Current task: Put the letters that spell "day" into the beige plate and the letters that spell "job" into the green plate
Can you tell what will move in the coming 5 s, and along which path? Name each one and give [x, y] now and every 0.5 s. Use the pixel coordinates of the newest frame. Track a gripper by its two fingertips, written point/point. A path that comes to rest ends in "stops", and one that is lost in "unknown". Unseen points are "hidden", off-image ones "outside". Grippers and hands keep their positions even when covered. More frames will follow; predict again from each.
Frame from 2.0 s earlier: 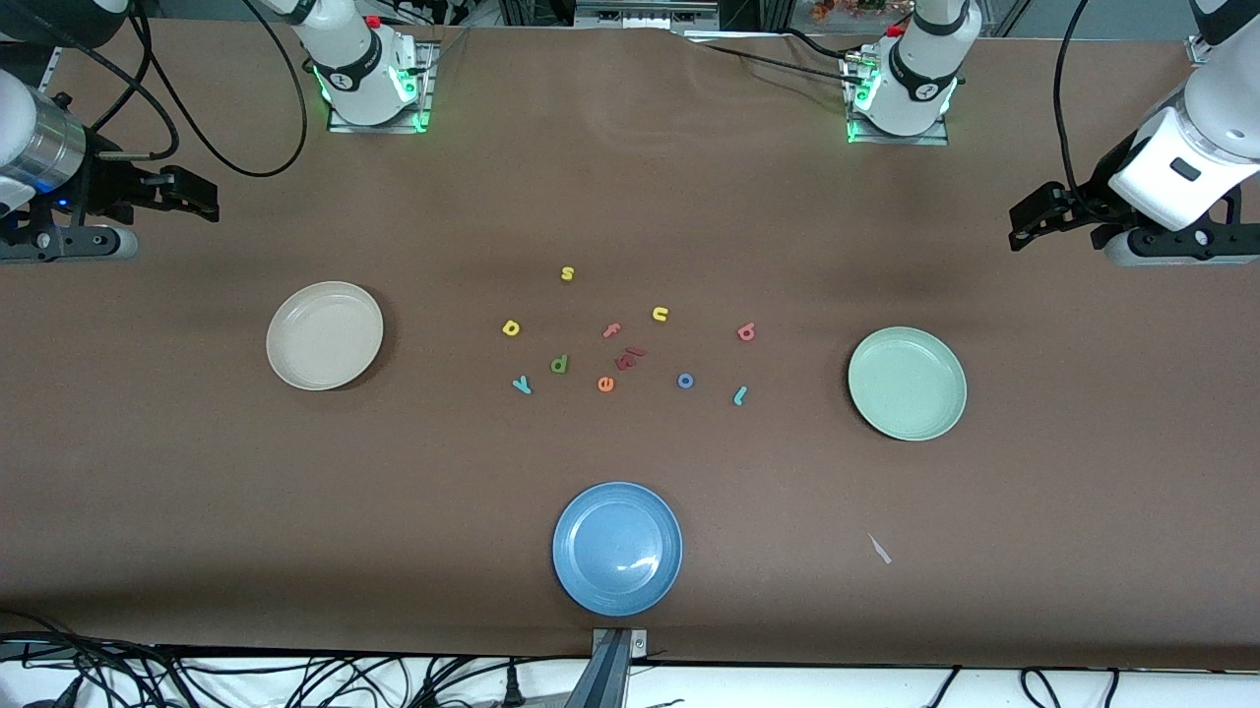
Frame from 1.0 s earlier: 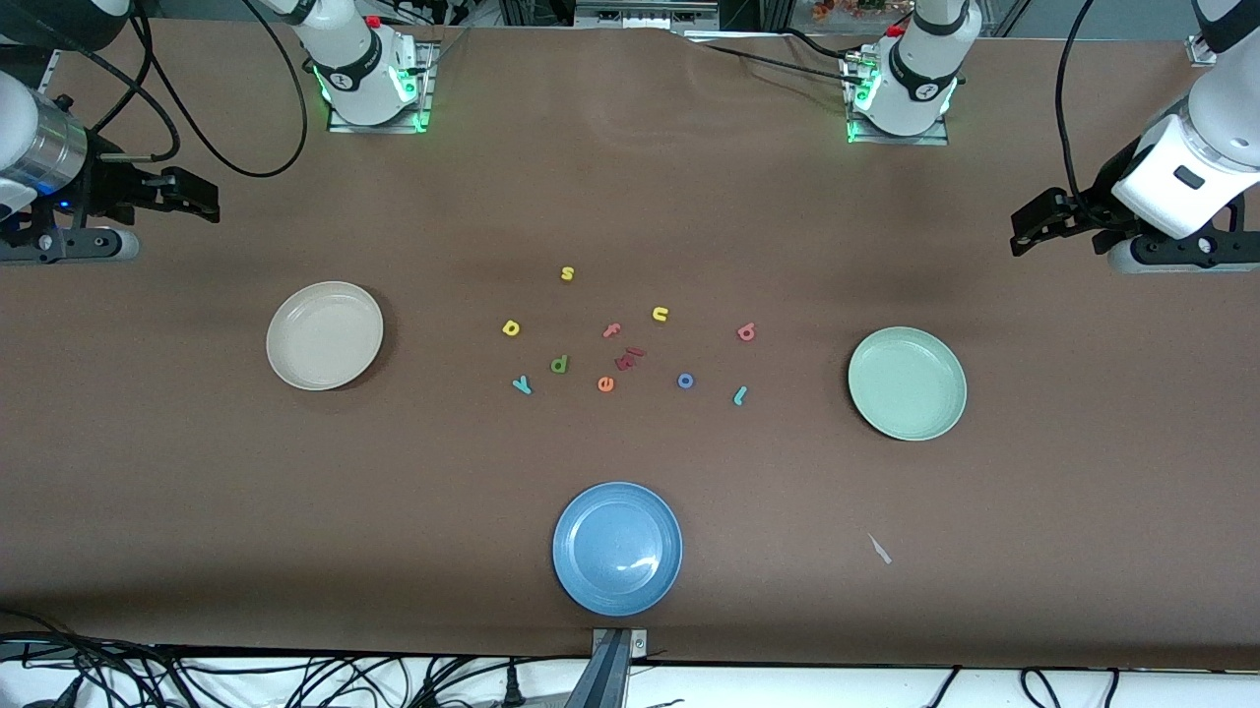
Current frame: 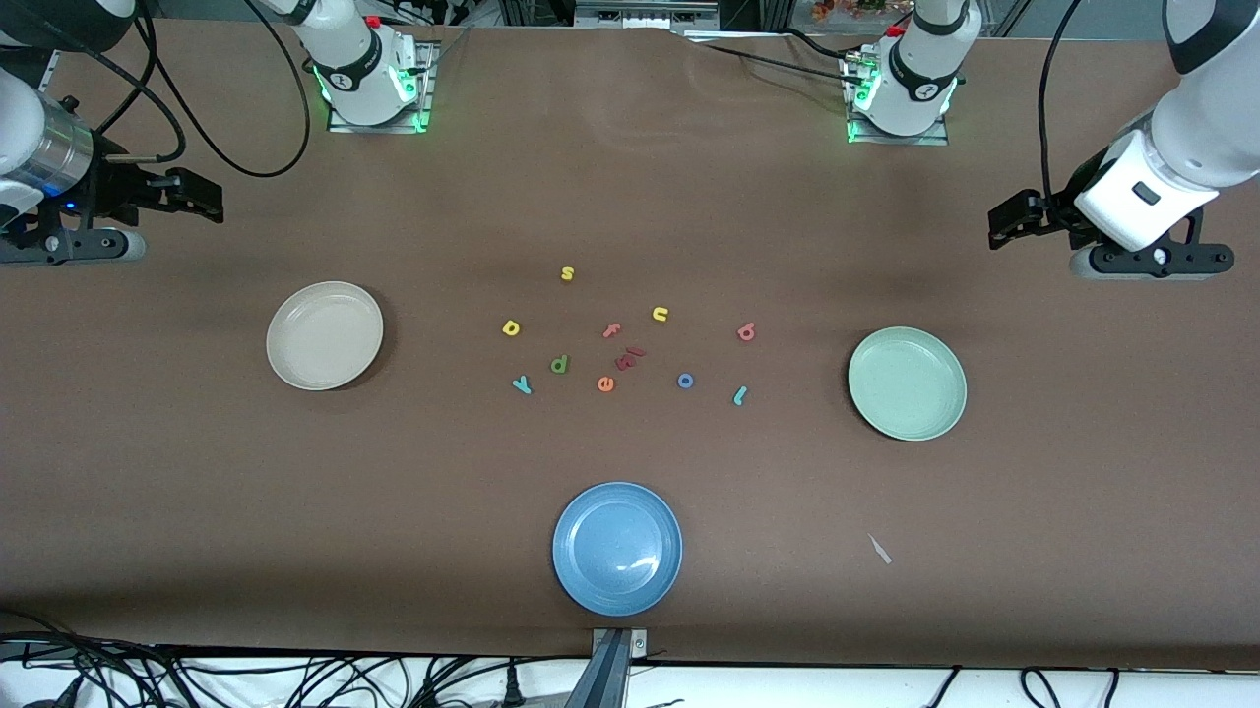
robot's left gripper: [993, 241]/[1067, 241] [952, 257]/[1024, 261] [848, 271]/[915, 285] [754, 344]/[813, 354] [723, 377]/[775, 389] [721, 380]/[761, 392] [732, 385]/[746, 389] [738, 389]/[742, 390] [816, 374]/[820, 375] [890, 374]/[895, 376] [877, 371]/[902, 378]
robot's right gripper: [141, 219]/[218, 216] [163, 218]/[239, 212] [204, 215]/[277, 204] [319, 226]/[388, 218] [403, 251]/[466, 255] [417, 271]/[477, 276] [448, 305]/[502, 308] [469, 323]/[519, 327] [479, 327]/[528, 332] [486, 328]/[529, 333] [494, 327]/[530, 332]

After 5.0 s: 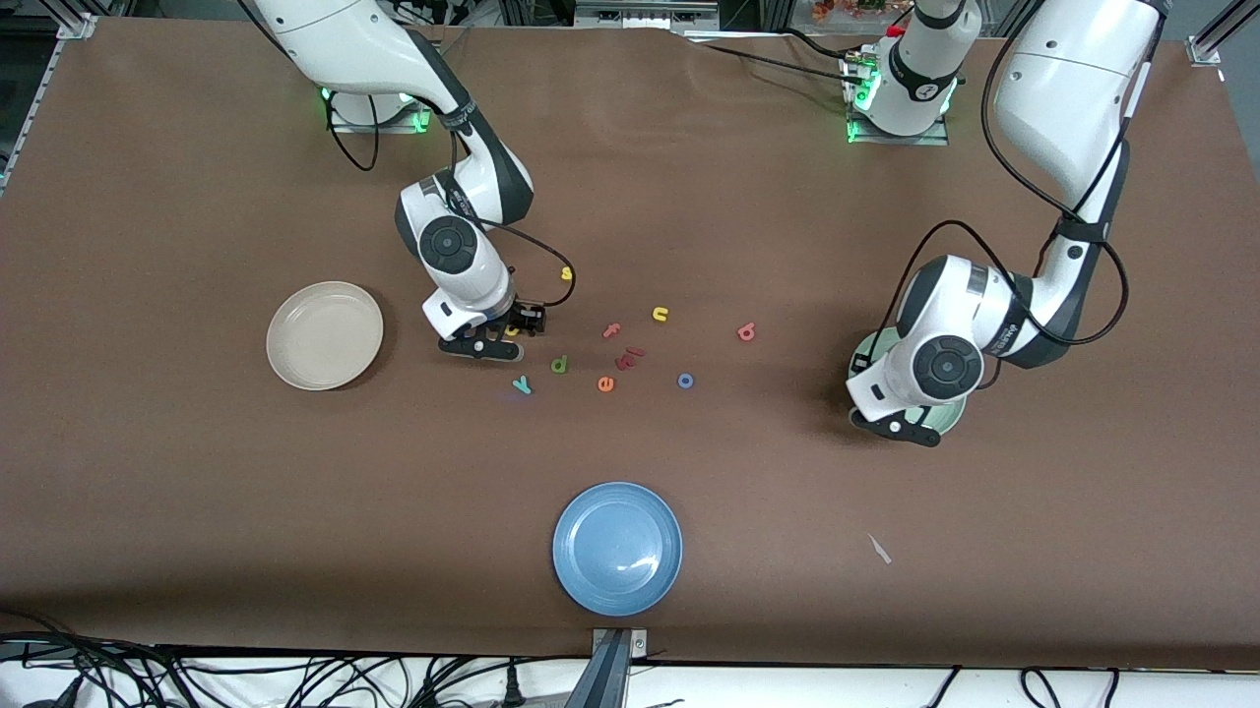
yellow letter d: [512, 328] [512, 328] [512, 328] hidden hidden [329, 356] [333, 363] stops
robot's left gripper: [875, 371]/[902, 378] [797, 353]/[851, 360] [739, 334]/[791, 335] [732, 331]/[781, 332] [726, 327]/[769, 328] [740, 332]/[756, 332] [764, 334]/[781, 335] [864, 355]/[881, 358] [890, 352]/[909, 356] [859, 353]/[910, 366] [795, 363]/[850, 383]
robot's right gripper: [494, 327]/[530, 332] [498, 329]/[527, 333] [505, 331]/[520, 333] [487, 332]/[504, 334] [386, 343]/[404, 342] [317, 356]/[334, 352] [311, 359]/[353, 347] [383, 373]/[434, 354] [444, 391]/[492, 366] [493, 397]/[537, 370] [503, 399]/[542, 374]

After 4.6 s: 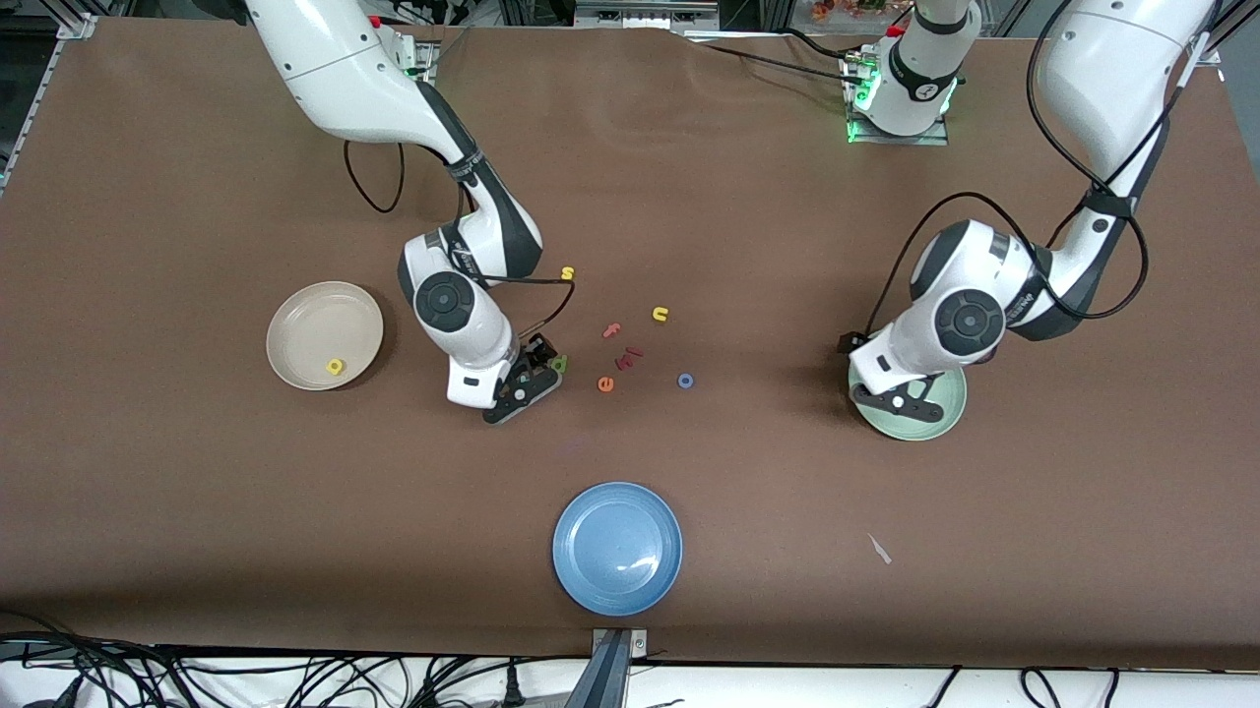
robot's left gripper: [852, 353]/[905, 367] [787, 365]/[841, 386] [711, 364]/[763, 384] [677, 373]/[726, 387] [659, 378]/[695, 385] [665, 375]/[700, 381] [685, 378]/[698, 380] [777, 366]/[792, 368] [865, 362]/[880, 365] [871, 376]/[885, 380] [866, 372]/[906, 387]
robot's right gripper: [498, 397]/[541, 369] [503, 399]/[542, 374] [507, 398]/[532, 381] [510, 395]/[527, 384] [513, 392]/[525, 385] [483, 386]/[496, 380] [420, 370]/[434, 365] [361, 349]/[376, 346] [325, 350]/[346, 345] [332, 355]/[384, 343] [425, 352]/[477, 355]

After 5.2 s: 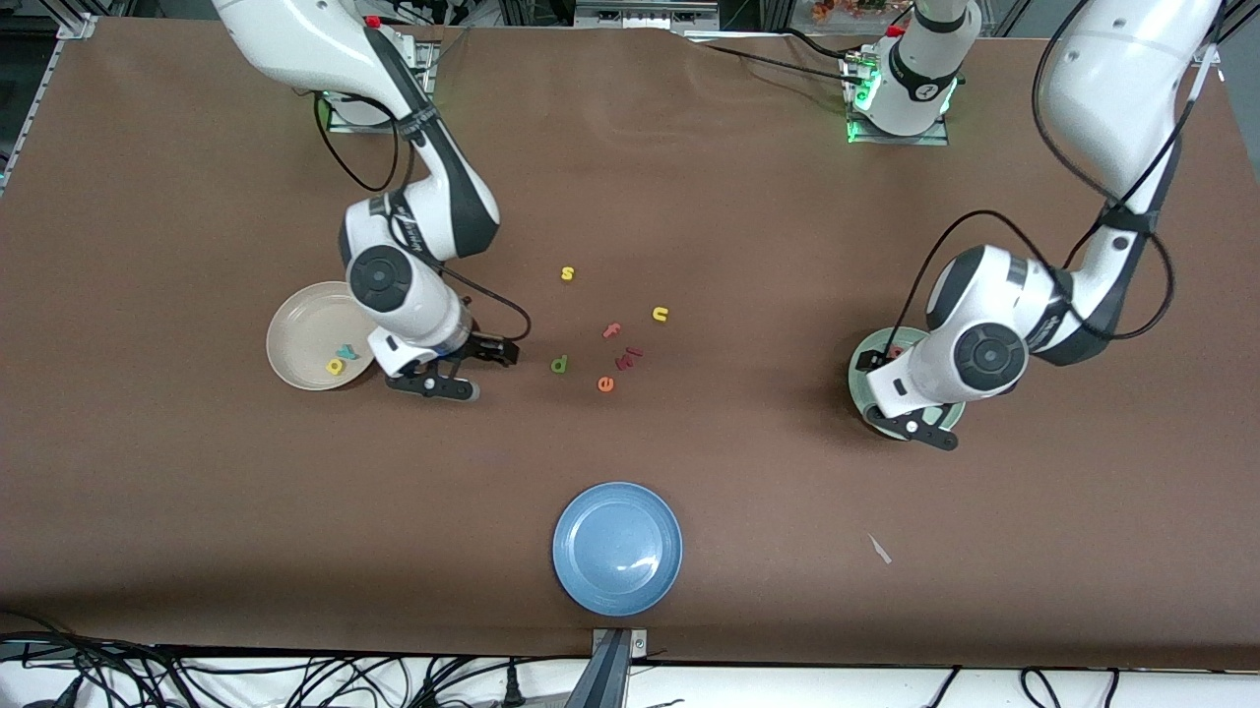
green letter a: [559, 364] hidden [559, 364] [559, 364] hidden hidden hidden hidden hidden hidden [366, 344]
robot's left gripper: [872, 370]/[924, 388] [968, 366]/[1041, 380] [1031, 293]/[1115, 296] [1025, 255]/[1105, 256] [1016, 241]/[1095, 242] [1014, 237]/[1093, 238] [1001, 234]/[1080, 237] stops
robot's right gripper: [453, 354]/[504, 362] [508, 355]/[557, 367] [530, 349]/[577, 360] [535, 355]/[576, 365] [541, 360]/[572, 367] [549, 364]/[565, 368] [544, 370]/[558, 374] [461, 358]/[477, 358] [360, 347]/[376, 344] [320, 340]/[350, 332] [315, 334]/[371, 324]

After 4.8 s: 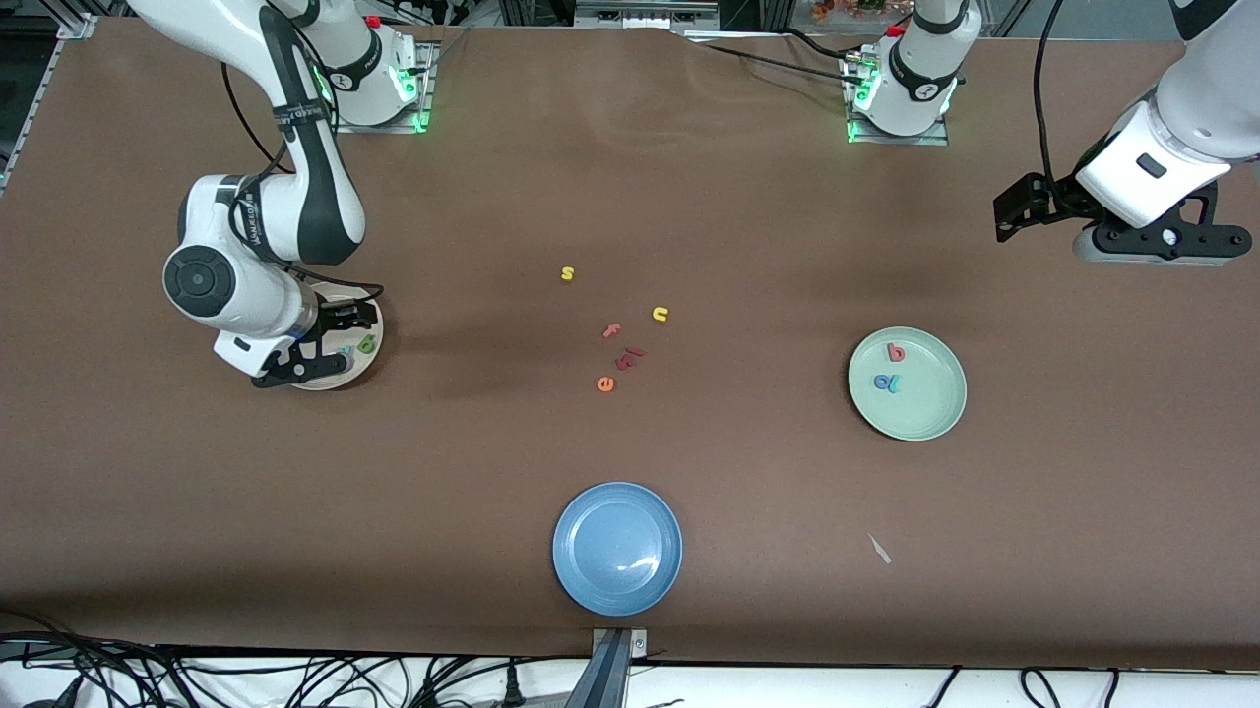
robot's right gripper: [311, 335]/[364, 324] [325, 319]/[383, 311] [312, 293]/[374, 284] [297, 266]/[364, 254] [255, 251]/[328, 234] [170, 228]/[248, 219] [117, 214]/[197, 207] [109, 214]/[191, 210] [112, 219]/[192, 217] [107, 227]/[187, 225] [106, 227]/[186, 225]

